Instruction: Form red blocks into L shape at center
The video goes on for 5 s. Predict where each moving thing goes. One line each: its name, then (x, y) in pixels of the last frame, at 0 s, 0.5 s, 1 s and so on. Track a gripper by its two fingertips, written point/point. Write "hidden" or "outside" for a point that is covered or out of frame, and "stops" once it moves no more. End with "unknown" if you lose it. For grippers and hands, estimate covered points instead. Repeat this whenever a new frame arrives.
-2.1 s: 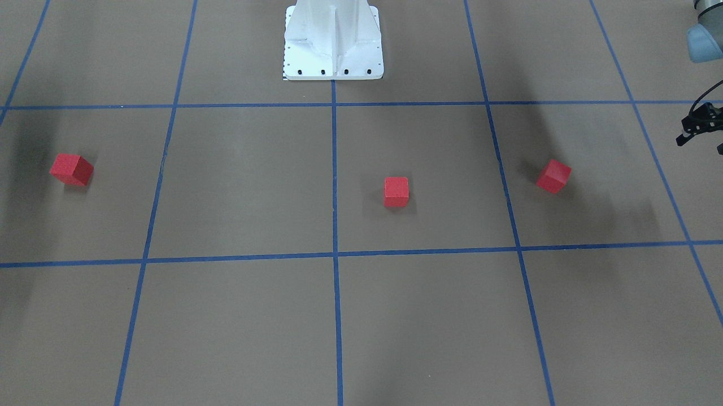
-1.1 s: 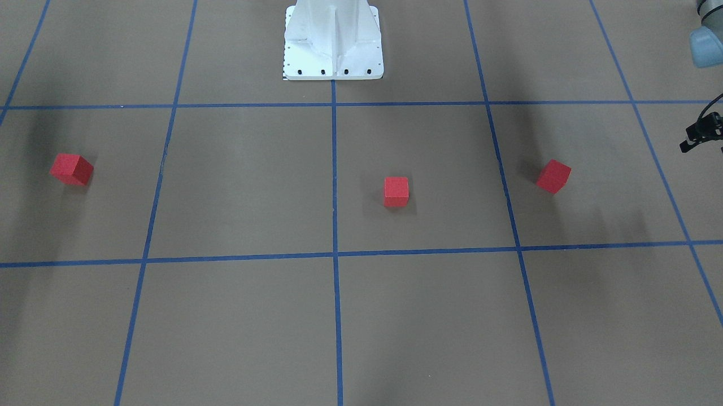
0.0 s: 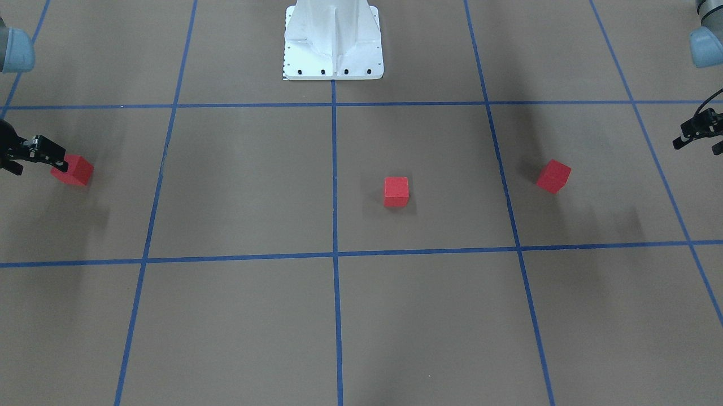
red block: (71, 170) (71, 170) (71, 170) (76, 169) (81, 168) (110, 165) (191, 161) (272, 156) (307, 156) (332, 157) (335, 157)
robot's right gripper: (65, 169)/(23, 172) (77, 170)/(36, 172) (80, 171)/(38, 172) (82, 172)/(43, 173) (82, 174)/(58, 174) (110, 170)/(87, 171) (199, 170)/(177, 171) (284, 159)/(262, 159) (325, 157)/(303, 157) (341, 159)/(320, 159) (348, 159)/(324, 159)

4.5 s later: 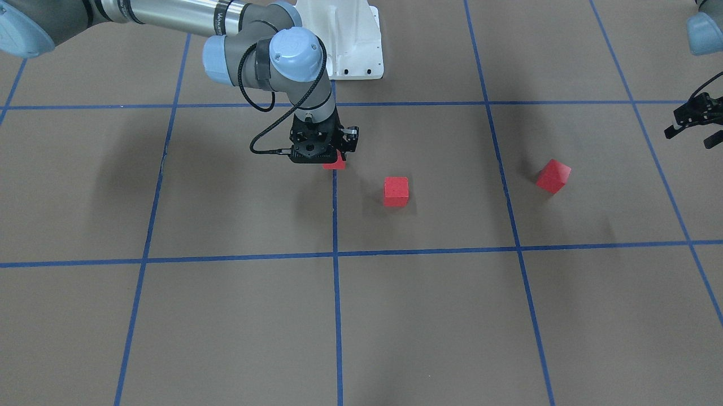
red block: (395, 192) (395, 192) (395, 192) (395, 192) (395, 192) (395, 192) (395, 192) (395, 192) (386, 195) (354, 204) (337, 197)
robot's left gripper: (705, 146)/(668, 136) (705, 146)/(668, 136) (698, 146)/(661, 138) (604, 148)/(569, 144) (475, 156)/(438, 153) (428, 169)/(390, 167) (417, 179)/(380, 178) (413, 190)/(375, 189) (403, 198)/(377, 197) (366, 209)/(342, 209) (346, 199)/(323, 200)
robot's right gripper: (342, 159)/(321, 159) (349, 159)/(323, 159) (352, 156)/(314, 157) (294, 162)/(253, 162) (207, 177)/(164, 180) (192, 183)/(149, 186) (191, 183)/(148, 186) (190, 183)/(147, 186) (190, 183)/(147, 186) (185, 184)/(141, 187) (177, 185)/(133, 188)

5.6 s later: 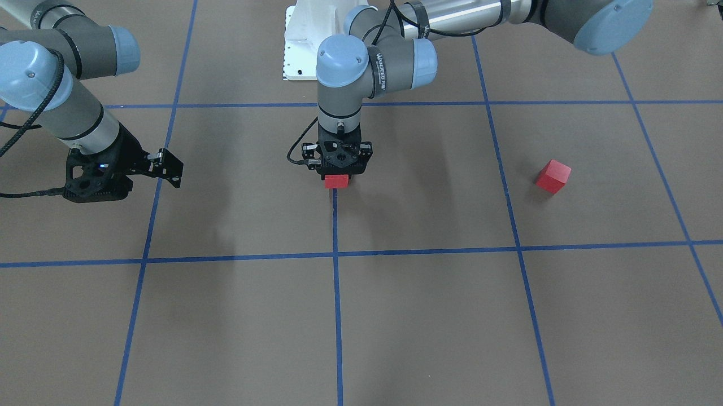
robot's left gripper: (347, 178)/(324, 178) (346, 173)/(323, 173) (347, 173)/(324, 173) (348, 173)/(325, 173) (354, 173)/(321, 173) (369, 173)/(330, 173) (477, 157)/(438, 154) (561, 168)/(520, 157) (573, 176)/(536, 158) (575, 183)/(540, 165) (576, 185)/(540, 168)

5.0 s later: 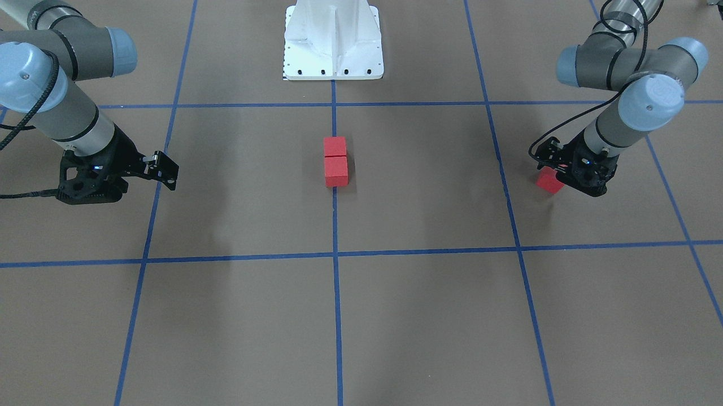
red block: (552, 177) (551, 177) (550, 178) (549, 178) (533, 173) (514, 168) (447, 166) (386, 165) (377, 166) (368, 167) (364, 167)
robot's left gripper: (576, 184)/(541, 168) (575, 188)/(540, 172) (570, 188)/(542, 175) (561, 186)/(540, 177) (550, 174)/(528, 173) (530, 167)/(512, 176) (451, 154)/(441, 171) (394, 155)/(392, 175) (376, 156)/(377, 176) (372, 157)/(375, 177) (370, 157)/(372, 177)

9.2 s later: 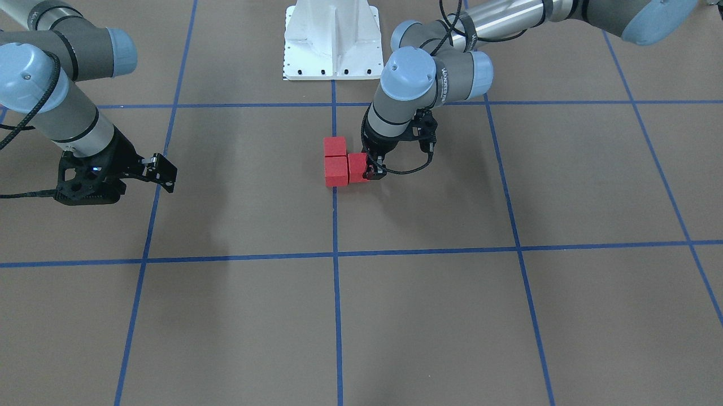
robot's left gripper: (365, 158)/(367, 177) (365, 158)/(367, 177) (364, 158)/(366, 177) (364, 161)/(366, 180) (362, 157)/(363, 184) (362, 149)/(364, 182) (377, 138)/(379, 172) (431, 128)/(423, 158) (522, 131)/(502, 152) (635, 131)/(604, 140) outside/(693, 144)
robot's right gripper: (171, 190)/(127, 191) (171, 189)/(127, 191) (171, 189)/(127, 191) (171, 189)/(127, 191) (172, 189)/(128, 191) (172, 189)/(128, 191) (172, 189)/(127, 191) (164, 192)/(119, 193) (103, 204)/(55, 202) (7, 212)/outside outside

